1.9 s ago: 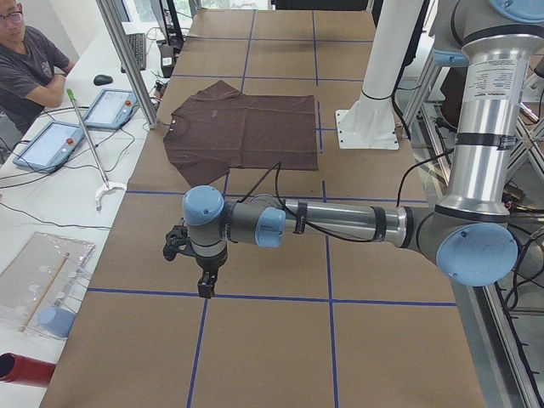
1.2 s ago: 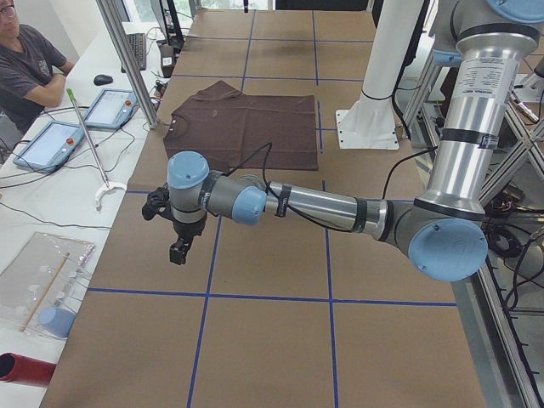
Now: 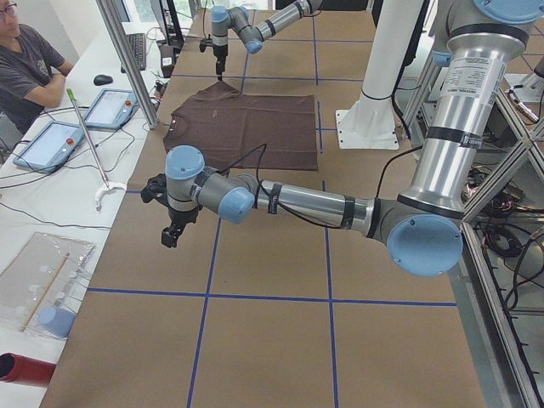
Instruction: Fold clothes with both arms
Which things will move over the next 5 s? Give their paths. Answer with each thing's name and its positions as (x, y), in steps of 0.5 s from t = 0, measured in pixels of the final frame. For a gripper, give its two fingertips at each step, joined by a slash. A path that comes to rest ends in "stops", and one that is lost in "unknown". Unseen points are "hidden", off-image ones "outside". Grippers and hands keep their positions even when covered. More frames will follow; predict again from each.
robot's left gripper: (173, 245)/(192, 223) (173, 244)/(191, 222) (172, 242)/(191, 221) (172, 242)/(191, 221) (172, 241)/(190, 220) (171, 241)/(190, 219) (171, 241)/(189, 220) (170, 239)/(188, 217) (183, 205)/(193, 184) (196, 183)/(202, 165) (198, 190)/(201, 173)
robot's right gripper: (222, 82)/(224, 74) (222, 85)/(224, 76) (223, 87)/(225, 78) (224, 86)/(225, 81) (222, 83)/(223, 83) (213, 84)/(213, 84) (208, 97)/(208, 97) (209, 102)/(209, 96) (217, 89)/(219, 80) (236, 59)/(237, 51) (239, 54)/(239, 47)

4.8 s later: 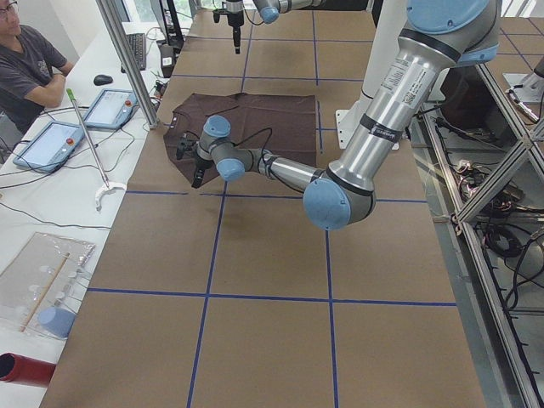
robot's left gripper: (195, 189)/(200, 171) (200, 191)/(203, 174) (198, 192)/(201, 177) (197, 190)/(199, 181) (197, 185)/(198, 182) (194, 173)/(194, 173) (199, 140)/(199, 140) (209, 134)/(209, 134) (210, 136)/(210, 127) (216, 137)/(218, 121) (226, 136)/(230, 119)
robot's right gripper: (239, 54)/(239, 47) (239, 55)/(239, 47) (239, 56)/(239, 49) (239, 57)/(240, 49) (240, 57)/(240, 50) (239, 57)/(240, 50) (239, 56)/(239, 48) (238, 54)/(238, 46) (238, 54)/(239, 47) (253, 56)/(254, 48) (288, 76)/(289, 68)

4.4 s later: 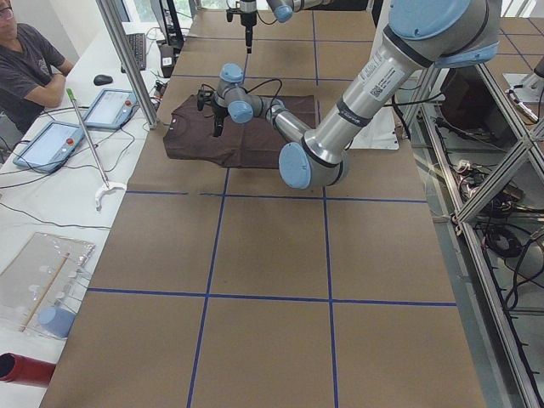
robot's left gripper: (215, 137)/(216, 121) (226, 136)/(229, 120) (228, 131)/(232, 115) (228, 130)/(232, 113) (227, 129)/(232, 113) (226, 130)/(231, 113) (226, 130)/(231, 113) (227, 131)/(231, 115) (257, 146)/(256, 127) (301, 159)/(293, 144) (315, 172)/(305, 158)
robot's right gripper: (248, 54)/(249, 47) (284, 73)/(286, 65) (305, 90)/(306, 81) (309, 99)/(310, 90) (310, 101)/(310, 93) (310, 101)/(311, 93) (312, 99)/(312, 97) (313, 97)/(313, 96) (311, 90)/(311, 90) (309, 85)/(309, 85) (308, 85)/(308, 85)

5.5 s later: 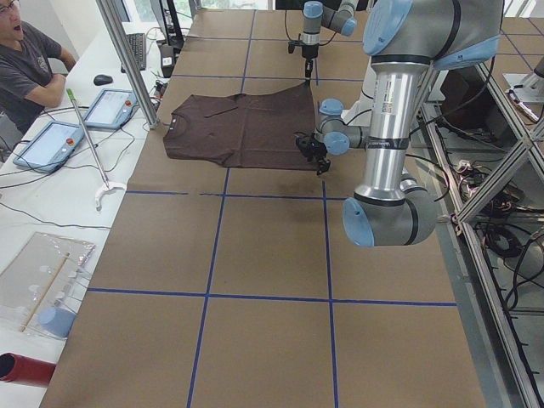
dark brown T-shirt: (244, 129) (244, 129) (244, 129) (245, 128) (249, 127) (257, 127) (264, 127) (255, 129) (244, 130) (241, 131) (237, 132)
robot's left gripper: (318, 175)/(309, 162) (318, 174)/(312, 164) (317, 171)/(313, 165) (315, 167)/(315, 167) (321, 152)/(321, 151) (343, 133)/(343, 133) (334, 127)/(334, 127) (296, 129)/(296, 129) (257, 136)/(257, 136) (223, 150)/(223, 149) (208, 155)/(208, 154)
robot's right gripper: (308, 85)/(308, 85) (308, 84)/(308, 84) (307, 84)/(307, 83) (307, 83)/(307, 83) (312, 78)/(312, 78) (330, 70)/(330, 70) (318, 69)/(318, 69) (280, 66)/(280, 66) (249, 70)/(249, 70) (229, 76)/(229, 75) (219, 79)/(219, 79)

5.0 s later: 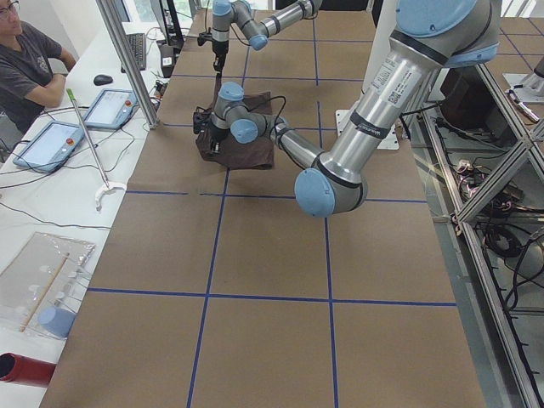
dark brown T-shirt: (237, 132) (237, 132) (237, 132) (237, 132) (237, 132) (237, 132) (240, 130) (258, 121) (271, 116) (279, 115) (288, 114)
robot's left gripper: (209, 155)/(209, 154) (204, 151)/(204, 150) (203, 151)/(202, 141) (203, 146)/(202, 130) (205, 141)/(203, 125) (205, 140)/(203, 124) (205, 140)/(204, 124) (205, 138)/(204, 121) (208, 135)/(207, 118) (242, 142)/(239, 126) (282, 146)/(276, 134)
robot's right gripper: (219, 79)/(219, 79) (217, 80)/(217, 80) (217, 83)/(220, 78) (244, 87)/(247, 80) (264, 95)/(266, 87) (270, 99)/(270, 94) (270, 95)/(270, 95) (298, 88)/(298, 88) (336, 82)/(336, 82) (323, 75)/(323, 71) (296, 63)/(299, 60)

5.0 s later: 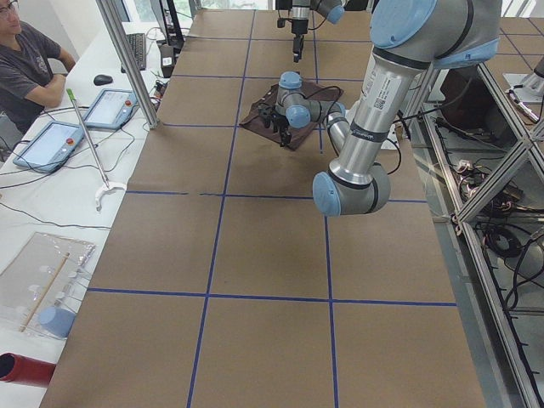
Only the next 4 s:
dark brown T-shirt: (288, 114) (289, 114) (290, 113) (291, 113) (283, 118) (275, 124) (268, 127) (260, 129) (253, 130)
robot's left gripper: (282, 147)/(275, 134) (298, 151)/(291, 139) (300, 152)/(294, 143) (297, 148)/(296, 148) (289, 148)/(289, 148) (258, 155)/(257, 154) (220, 152)/(219, 152) (202, 146)/(201, 144) (187, 149)/(186, 139)

